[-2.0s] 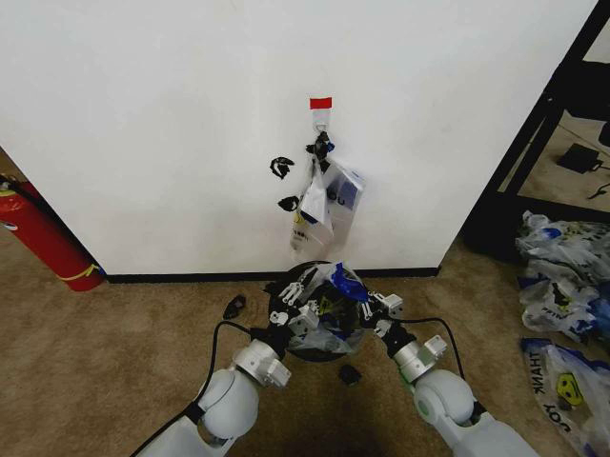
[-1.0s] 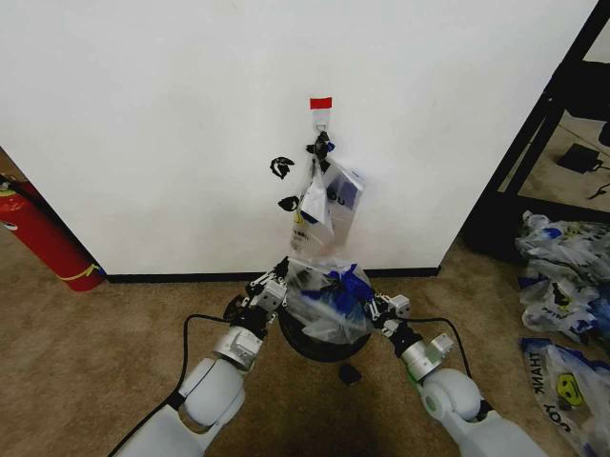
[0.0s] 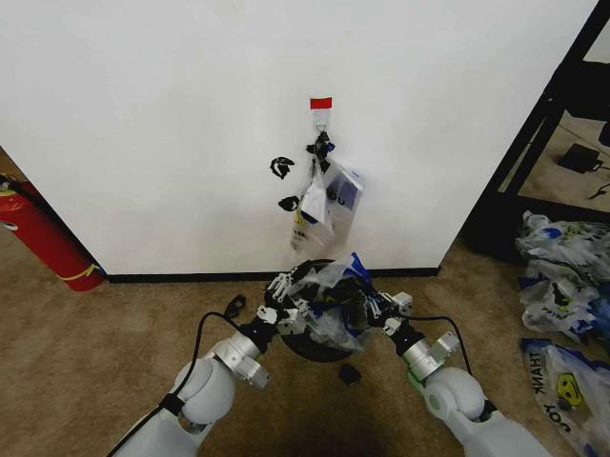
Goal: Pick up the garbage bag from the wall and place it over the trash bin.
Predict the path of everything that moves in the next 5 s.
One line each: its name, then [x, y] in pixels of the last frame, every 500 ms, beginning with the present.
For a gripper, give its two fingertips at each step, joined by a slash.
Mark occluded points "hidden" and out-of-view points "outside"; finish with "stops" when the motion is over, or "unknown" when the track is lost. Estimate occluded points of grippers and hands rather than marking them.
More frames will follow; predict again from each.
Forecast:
translucent garbage bag with blue handles: [332, 305] [338, 314] [341, 338] [336, 340] [334, 341] [334, 341] [334, 340] [334, 338] [332, 337] [332, 334] [335, 328]
red trash bin with black rim: [322, 310] [317, 317] [330, 353] [326, 353] [325, 352] [325, 352] [325, 352] [324, 352] [321, 349] [321, 343] [324, 342]
robot's left gripper: [307, 264]/[318, 280] [324, 271]/[343, 306] [324, 282]/[344, 320] [342, 295]/[361, 334] [342, 282]/[351, 316] [344, 288]/[349, 311] [342, 291]/[343, 295] [339, 292]/[339, 293] [344, 294]/[344, 294] [340, 293]/[340, 293] [330, 279]/[331, 279]
robot's right gripper: [357, 279]/[356, 279] [353, 287]/[353, 287] [363, 319]/[363, 319] [358, 332]/[358, 332] [363, 332]/[349, 333] [369, 333]/[342, 335] [370, 334]/[342, 336] [361, 333]/[343, 335] [352, 329]/[349, 330] [355, 315]/[355, 315] [359, 314]/[359, 314]

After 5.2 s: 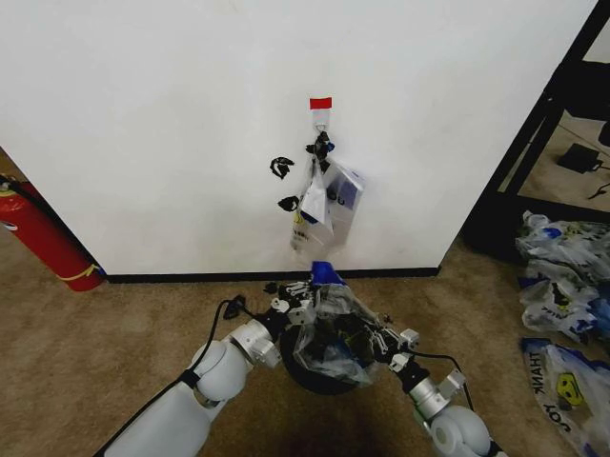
translucent garbage bag with blue handles: [336, 326] [339, 324] [345, 325] [349, 323] [346, 318] [343, 312] [338, 309] [332, 307] [329, 305] [328, 302] [341, 292]
red trash bin with black rim: [326, 343] [332, 341] [335, 339] [337, 332] [337, 327] [337, 322] [336, 319] [334, 318] [330, 313] [330, 308] [342, 303]
robot's left gripper: [322, 275]/[322, 275] [310, 271]/[310, 271] [303, 269]/[303, 269] [297, 273]/[297, 273] [292, 276]/[292, 276] [254, 248]/[269, 255] [293, 311]/[331, 323] [302, 307]/[334, 327] [323, 319]/[334, 330] [324, 331]/[324, 331] [317, 322]/[317, 322]
robot's right gripper: [363, 314]/[362, 314] [370, 310]/[370, 310] [372, 312]/[371, 312] [377, 304]/[376, 304] [380, 298]/[380, 298] [378, 302]/[377, 302] [372, 295]/[372, 295] [370, 298]/[370, 298] [367, 297]/[366, 298] [365, 290]/[364, 290] [383, 284]/[383, 284]

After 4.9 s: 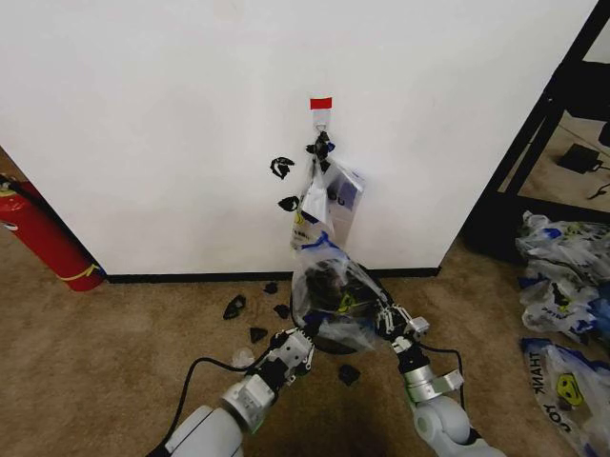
translucent garbage bag with blue handles: [338, 294] [351, 283] [345, 283] [340, 287] [343, 291] [340, 312] [337, 334] [334, 336] [334, 336] [334, 335] [331, 341]
red trash bin with black rim: [340, 307] [350, 288] [346, 286] [340, 290] [343, 295] [340, 316] [334, 334] [330, 336] [331, 336] [332, 335] [324, 341]
robot's left gripper: [318, 321]/[319, 321] [314, 333]/[314, 333] [302, 327]/[303, 327] [286, 318]/[286, 318] [292, 323]/[299, 333] [234, 250]/[261, 271] [282, 274]/[309, 298] [286, 282]/[313, 295] [297, 280]/[311, 287] [303, 286]/[303, 286] [288, 276]/[289, 276]
robot's right gripper: [379, 286]/[379, 286] [392, 278]/[392, 278] [395, 274]/[395, 274] [382, 280]/[382, 280] [388, 279]/[387, 279] [378, 295]/[378, 295] [370, 302]/[370, 302] [368, 301]/[368, 302] [366, 303]/[366, 303] [367, 300]/[367, 301] [365, 306]/[365, 307]

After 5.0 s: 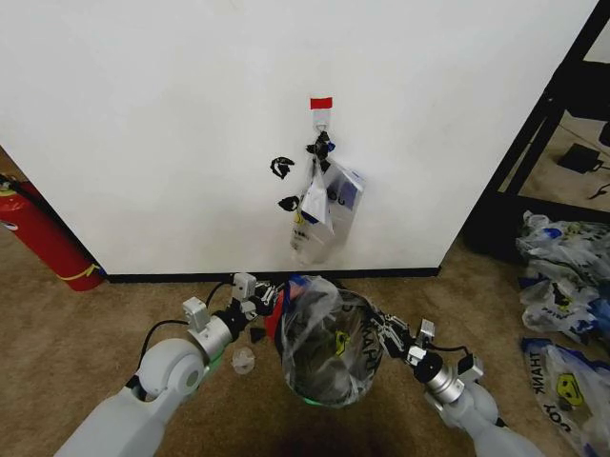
translucent garbage bag with blue handles: [331, 341] [325, 345] [321, 321] [311, 311] [291, 319] [275, 327] [268, 333] [268, 334] [268, 331] stops
red trash bin with black rim: [324, 341] [318, 347] [318, 324] [311, 314] [292, 324] [276, 332] [270, 337] [270, 336] [270, 332] stops
robot's left gripper: [288, 276]/[289, 276] [292, 275]/[292, 275] [234, 256]/[252, 256] [285, 311]/[299, 313] [299, 323]/[299, 323] [284, 317]/[284, 317] [272, 306]/[272, 306] [284, 308]/[284, 308] [276, 299]/[276, 299] [291, 316]/[291, 316] [291, 307]/[291, 307]
robot's right gripper: [365, 306]/[365, 307] [363, 311]/[363, 311] [365, 302]/[365, 302] [351, 292]/[350, 292] [333, 304]/[332, 304] [320, 313]/[319, 313] [317, 321]/[316, 321] [311, 322]/[311, 322] [311, 321]/[311, 321] [310, 313]/[310, 313] [308, 314]/[308, 314]

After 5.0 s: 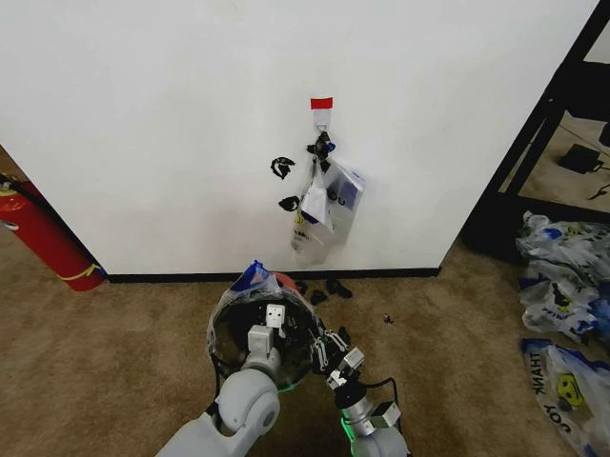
translucent garbage bag with blue handles: [265, 328] [264, 326] [276, 326] [307, 328] [325, 329] [329, 331] stops
red trash bin with black rim: [267, 331] [266, 330] [277, 329] [306, 329] [324, 329] stops
robot's left gripper: [291, 307]/[291, 307] [293, 322]/[293, 322] [294, 321]/[295, 321] [290, 295]/[290, 296] [286, 294]/[287, 294] [288, 297]/[289, 297] [293, 301]/[294, 301] [292, 304]/[292, 304] [293, 306]/[294, 306] [292, 308]/[292, 308] [247, 255]/[259, 255]
robot's right gripper: [308, 314]/[308, 314] [308, 310]/[307, 310] [316, 309]/[316, 309] [349, 311]/[349, 311] [360, 314]/[359, 313] [370, 323]/[356, 314] [382, 333]/[356, 322] [389, 325]/[366, 320] [389, 321]/[377, 325] [401, 308]/[391, 307] [412, 310]/[391, 332]

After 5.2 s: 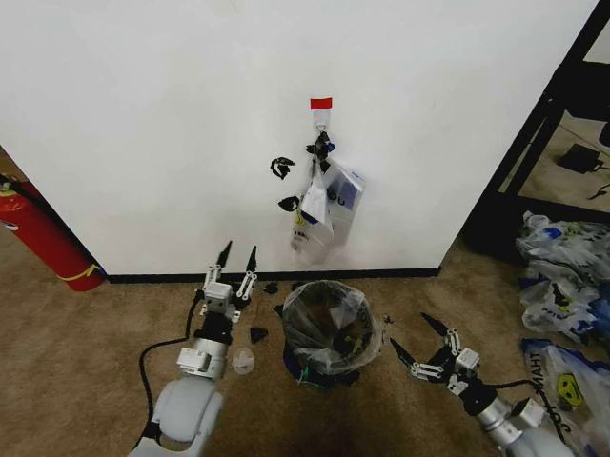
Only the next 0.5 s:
robot's left gripper: [230, 245]/[253, 249] [190, 249]/[236, 255]
robot's right gripper: [422, 316]/[396, 340] [403, 315]/[368, 327]

